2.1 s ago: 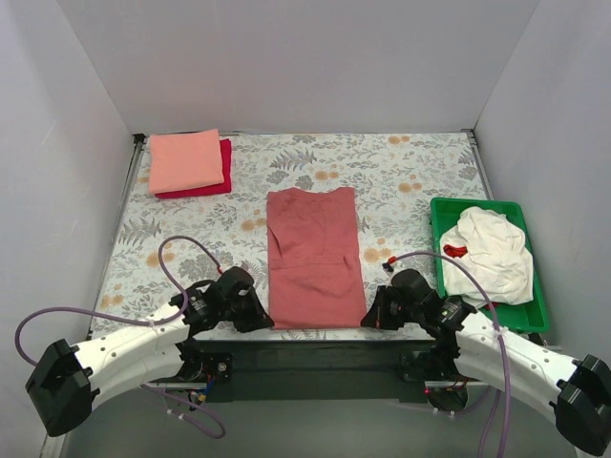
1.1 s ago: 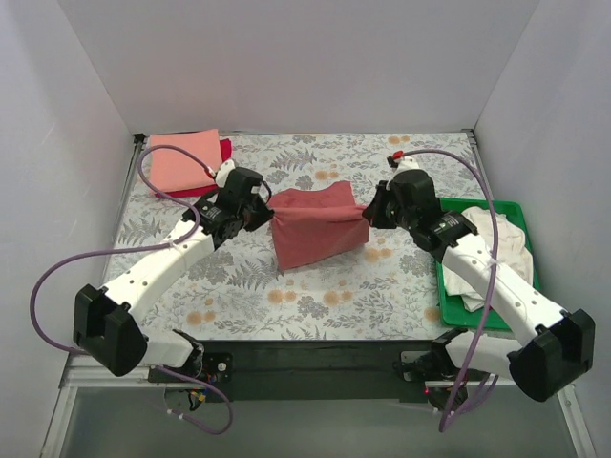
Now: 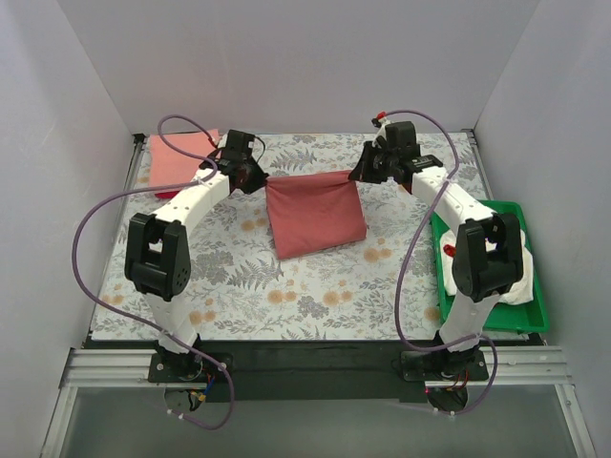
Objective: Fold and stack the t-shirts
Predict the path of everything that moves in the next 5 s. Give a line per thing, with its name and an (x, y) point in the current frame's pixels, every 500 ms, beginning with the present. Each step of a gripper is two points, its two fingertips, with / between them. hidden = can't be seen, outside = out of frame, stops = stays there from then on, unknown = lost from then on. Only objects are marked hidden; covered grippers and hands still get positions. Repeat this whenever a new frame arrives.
dusty red t-shirt: (314, 214) (314, 214) (314, 215) (315, 216) (310, 227) (306, 245) (305, 255) (305, 255) (306, 254) (298, 244) (283, 217)
robot's left gripper: (262, 184)/(264, 183) (262, 190)/(264, 189) (256, 189)/(276, 175) (273, 202)/(291, 189) (271, 209)/(290, 198) (252, 237)/(275, 225) (246, 254)/(268, 239) (257, 270)/(271, 262) (267, 266)/(269, 265) (255, 239)/(258, 239) (240, 185)/(242, 185)
robot's right gripper: (351, 176)/(351, 176) (346, 179)/(346, 179) (333, 173)/(355, 176) (320, 176)/(339, 178) (318, 195)/(339, 196) (315, 226)/(340, 224) (343, 230)/(370, 232) (356, 255)/(383, 259) (364, 263)/(391, 267) (370, 262)/(399, 264) (376, 264)/(407, 263)

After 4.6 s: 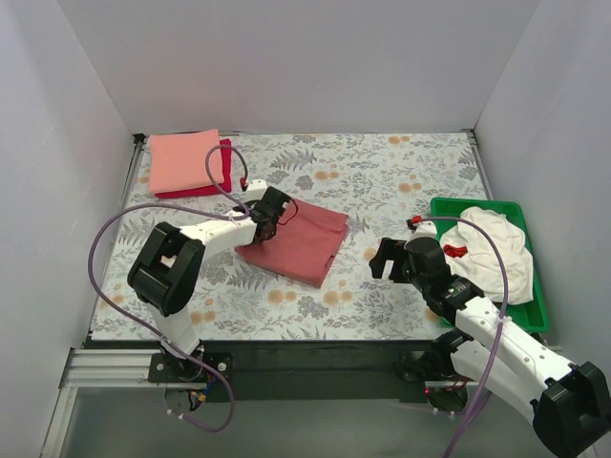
dusty red t-shirt: (295, 241) (277, 209) (246, 176) (222, 157) (205, 146) (194, 150) (192, 153) (189, 156) stops
robot's left gripper: (253, 232)/(255, 232) (235, 180)/(238, 180) (216, 141)/(219, 141) (196, 117)/(198, 117) (185, 113)/(187, 112) (166, 115)/(168, 114) (151, 143)/(152, 142) (140, 170)/(156, 156) (151, 170)/(171, 147) (205, 189)/(225, 172) (213, 183)/(221, 177)
robot's right gripper: (371, 262)/(400, 263) (377, 264)/(408, 264) (378, 260)/(408, 260) (374, 256)/(404, 255) (373, 257)/(404, 256) (371, 254)/(401, 253) (369, 252)/(399, 251) (366, 252)/(396, 251) (363, 253)/(392, 252) stops

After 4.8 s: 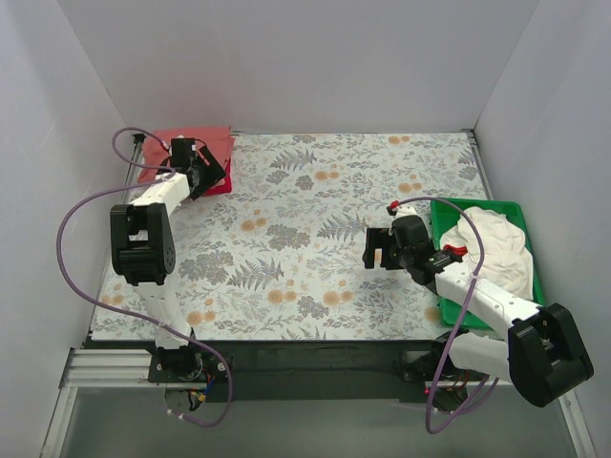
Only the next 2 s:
robot's left gripper: (207, 190)/(224, 176) (216, 175)/(218, 174) (222, 177)/(224, 176) (224, 190)/(229, 184) (214, 154)/(233, 135)

